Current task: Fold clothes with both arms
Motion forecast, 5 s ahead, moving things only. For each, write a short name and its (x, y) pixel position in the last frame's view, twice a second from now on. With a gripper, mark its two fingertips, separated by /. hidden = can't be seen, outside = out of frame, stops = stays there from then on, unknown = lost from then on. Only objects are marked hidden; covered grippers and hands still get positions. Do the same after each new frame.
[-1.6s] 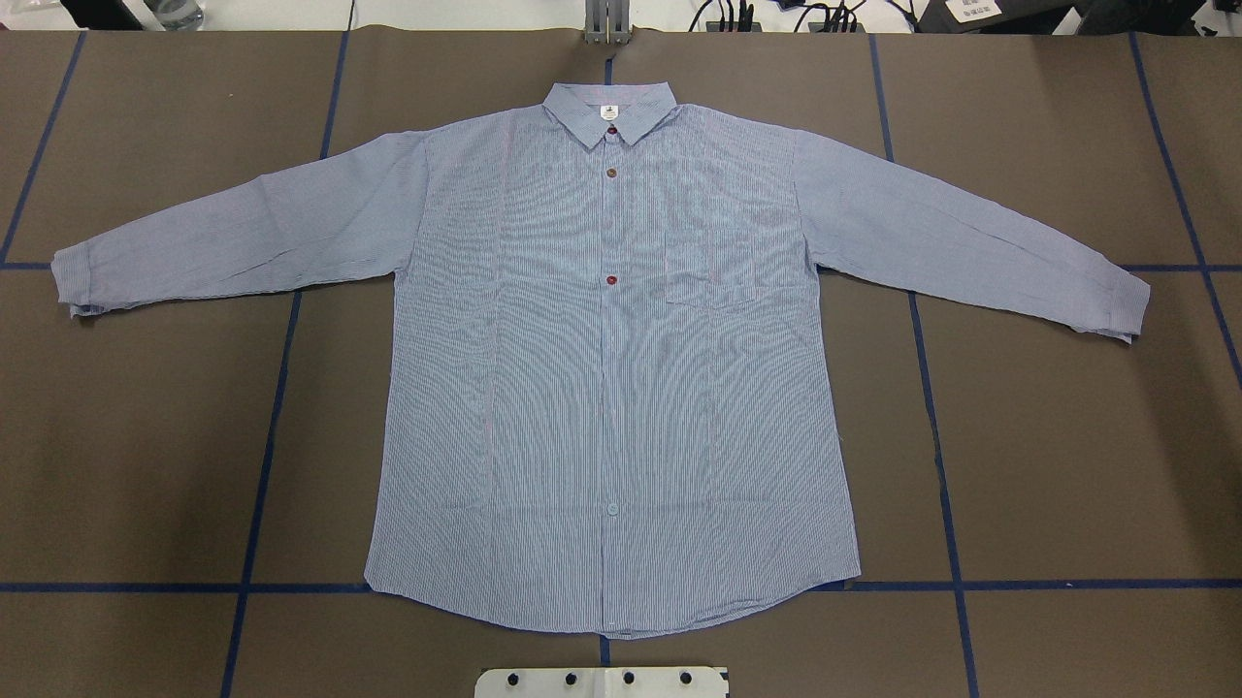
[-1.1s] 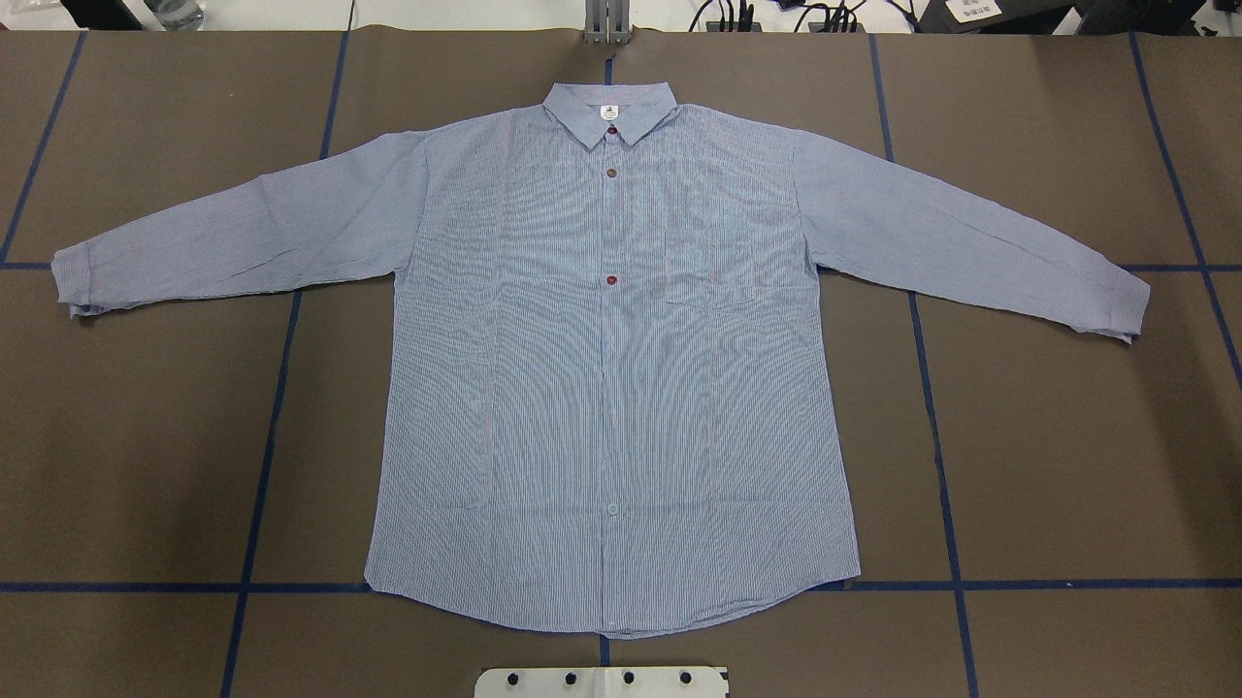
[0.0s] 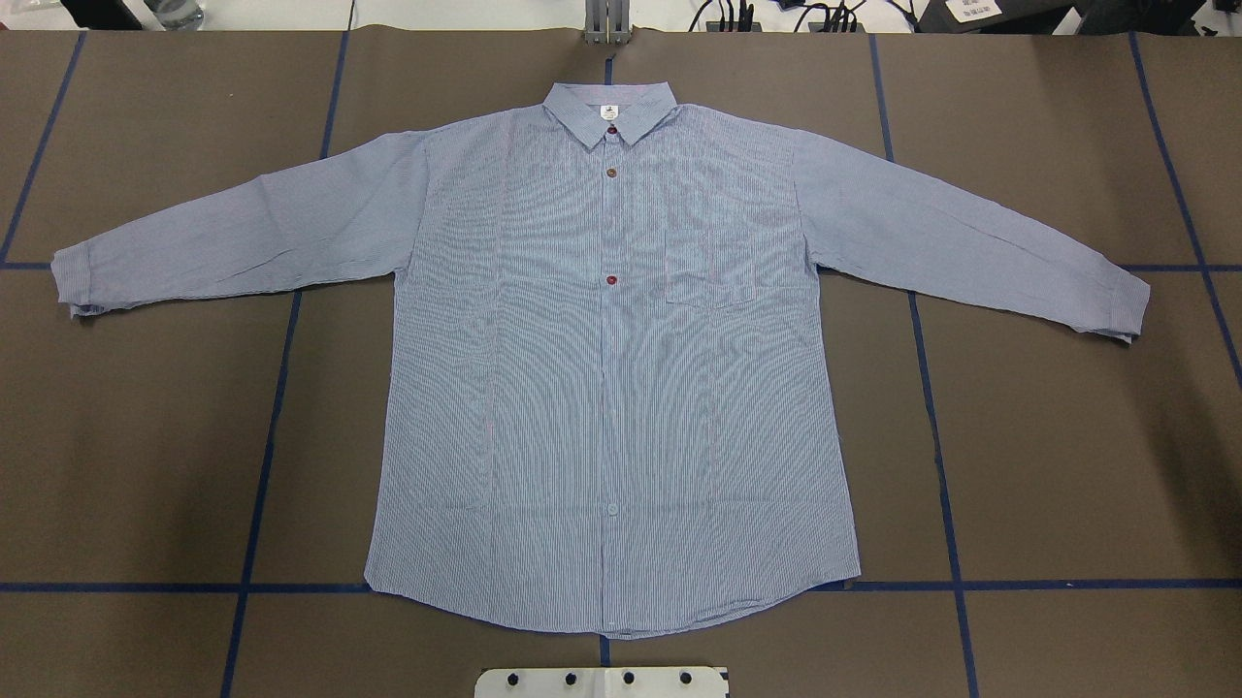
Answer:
robot's right gripper: outside (1186, 301)/outside (1162, 311)/(1226, 330) (1139, 301)/(1198, 325) (1113, 309)/(1168, 337) (1112, 314)/(1166, 341) (1107, 314)/(1158, 339) (1100, 312)/(1150, 337) (1100, 315)/(1144, 337) (1109, 321)/(1122, 328) (1108, 318)/(1110, 319)

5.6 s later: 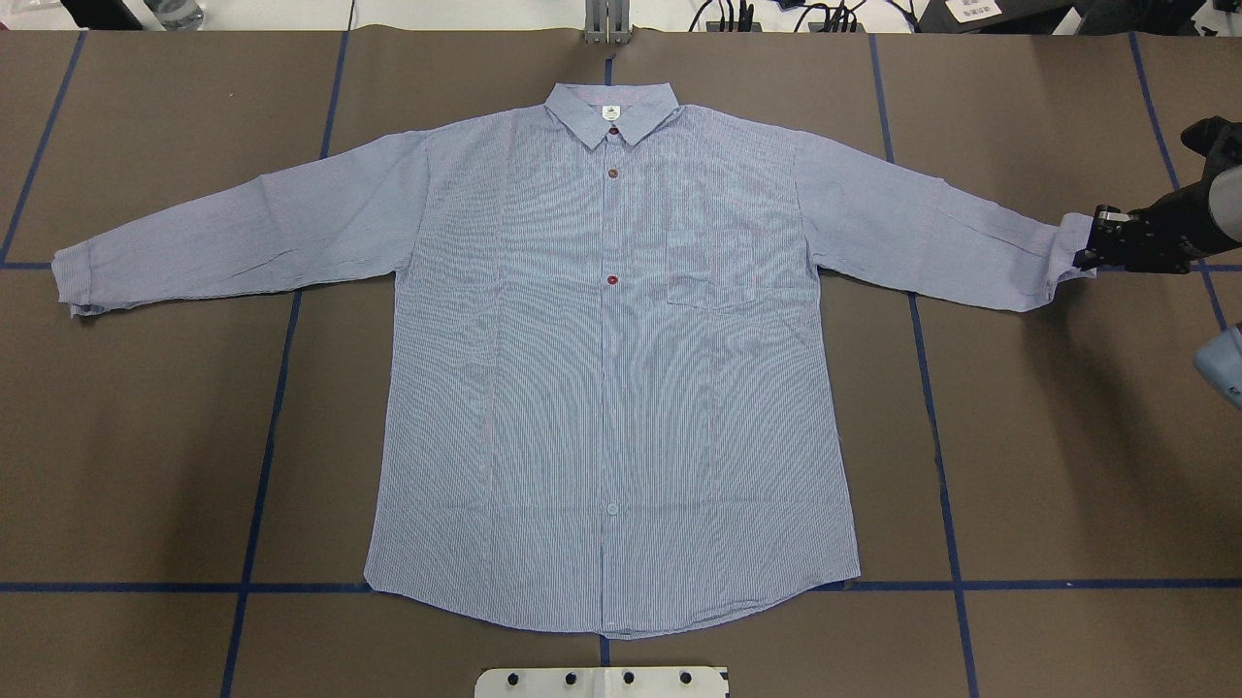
blue striped shirt: (602, 345) (589, 347) (576, 350) (563, 353) stops
robot's left gripper: outside outside outside outside outside outside outside outside outside outside/(0, 230) outside/(34, 244)
robot's right gripper: (1074, 259)/(1076, 260) (960, 185)/(962, 186) (781, 162)/(782, 162) (623, 166)/(625, 167) (560, 163)/(562, 164) (549, 171)/(551, 172) (540, 175)/(573, 186) (575, 154)/(642, 182) (710, 140)/(772, 175) (800, 127)/(860, 166) (822, 125)/(882, 165)

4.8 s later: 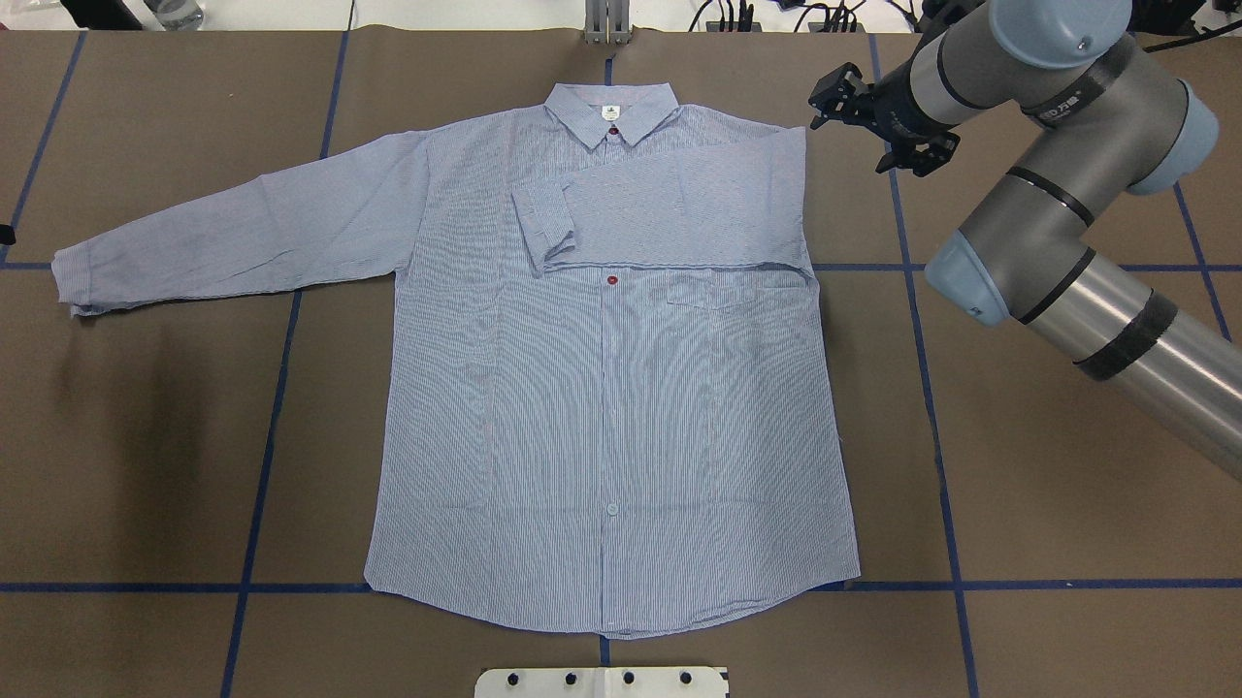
blue striped shirt: (563, 353) (563, 353) (563, 353) (563, 353) (563, 353) (563, 353) (564, 353) (573, 354) (589, 356) (603, 363) (610, 369)
robot's left gripper: outside/(13, 238) (24, 285)/(67, 258) (50, 295)/(87, 272) (56, 304)/(89, 283) (60, 306)/(84, 289) (60, 308)/(80, 295) (75, 302)/(75, 302) (140, 276)/(140, 276) (293, 118)/(293, 118) (511, 122)/(512, 121) (625, 154)/(625, 153)
robot's right gripper: (817, 126)/(876, 165) (826, 126)/(886, 166) (829, 128)/(889, 168) (829, 127)/(889, 167) (830, 127)/(890, 167) (830, 127)/(890, 167) (831, 126)/(891, 166) (850, 120)/(909, 160) (901, 103)/(959, 146) (954, 99)/(1013, 144) (965, 102)/(1025, 146)

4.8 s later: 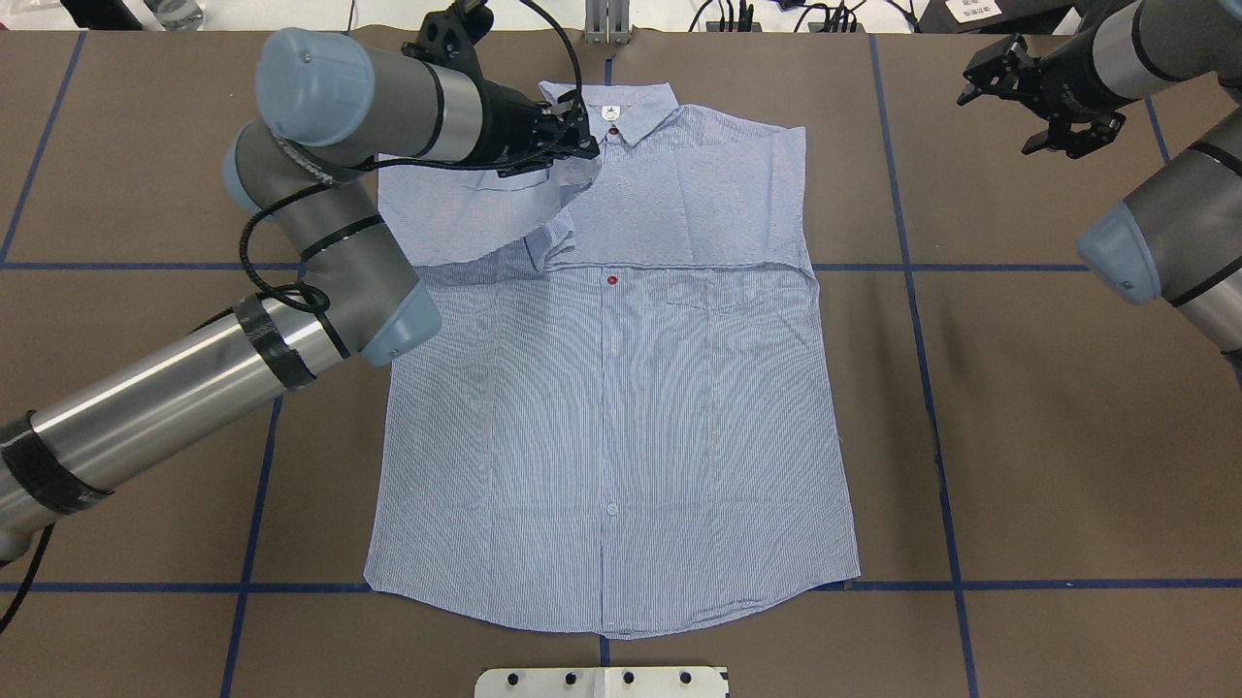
robot's left gripper: (592, 149)/(593, 149) (662, 166)/(662, 166) (688, 198)/(688, 198) (714, 220)/(715, 219) (700, 230)/(756, 204) (582, 235)/(649, 205) (407, 226)/(470, 206) (357, 239)/(420, 219) (347, 248)/(411, 227) stops
robot's right gripper: (963, 101)/(1023, 145) (966, 103)/(1026, 147) (970, 105)/(1030, 149) (977, 111)/(1037, 155) (975, 119)/(1035, 164) (920, 210)/(981, 256) (881, 369)/(942, 422) (828, 497)/(883, 547) (832, 532)/(883, 575) (830, 541)/(877, 581) (831, 548)/(873, 583)

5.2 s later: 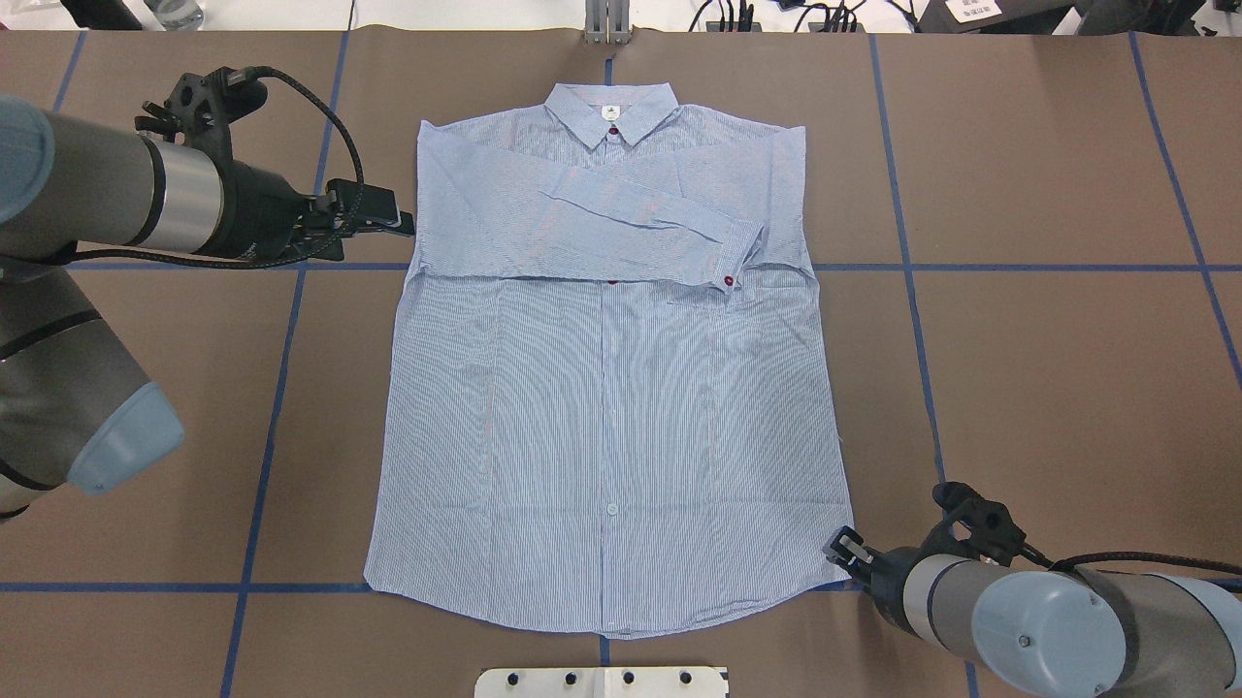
robot's left gripper: (345, 249)/(410, 228) (344, 249)/(409, 227) (344, 247)/(409, 226) (343, 248)/(408, 226) (343, 250)/(408, 226) (369, 337)/(432, 304) (364, 499)/(426, 468) (333, 574)/(392, 546) (333, 585)/(390, 558) (342, 583)/(394, 559) (355, 579)/(396, 560)
robot's right gripper: (832, 551)/(869, 582) (836, 556)/(865, 580) (834, 557)/(868, 586) (837, 561)/(864, 583) (846, 570)/(847, 571) stops

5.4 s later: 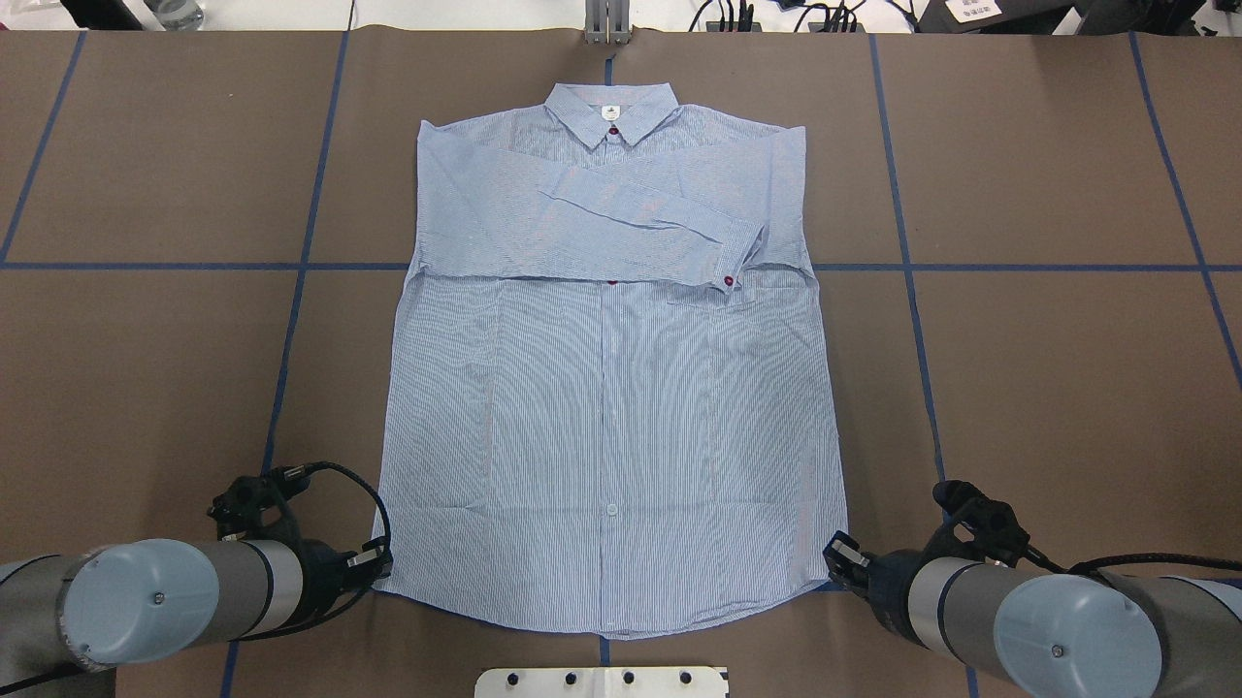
blue striped shirt: (611, 370) (609, 375) (607, 380) (606, 382) (606, 326) (607, 267) (603, 253) (603, 243) (610, 238) (606, 228) (602, 221)
robot's left gripper: (364, 575)/(389, 563) (381, 564)/(382, 563) (372, 566)/(373, 565) (362, 524)/(363, 524) (359, 373)/(360, 372) (352, 246)/(352, 245) (336, 192)/(337, 191) (362, 152)/(363, 151) (393, 124)/(394, 123) (411, 99)/(412, 99) (402, 100)/(403, 100)
robot's right gripper: (836, 570)/(837, 571) (834, 572)/(834, 573) (830, 580)/(831, 581) (844, 549)/(845, 550) (843, 443)/(844, 445) (879, 336)/(880, 337) (865, 249)/(866, 250) (854, 200)/(855, 201) (849, 164)/(850, 166) (823, 141)/(824, 142) (808, 139)/(808, 140)

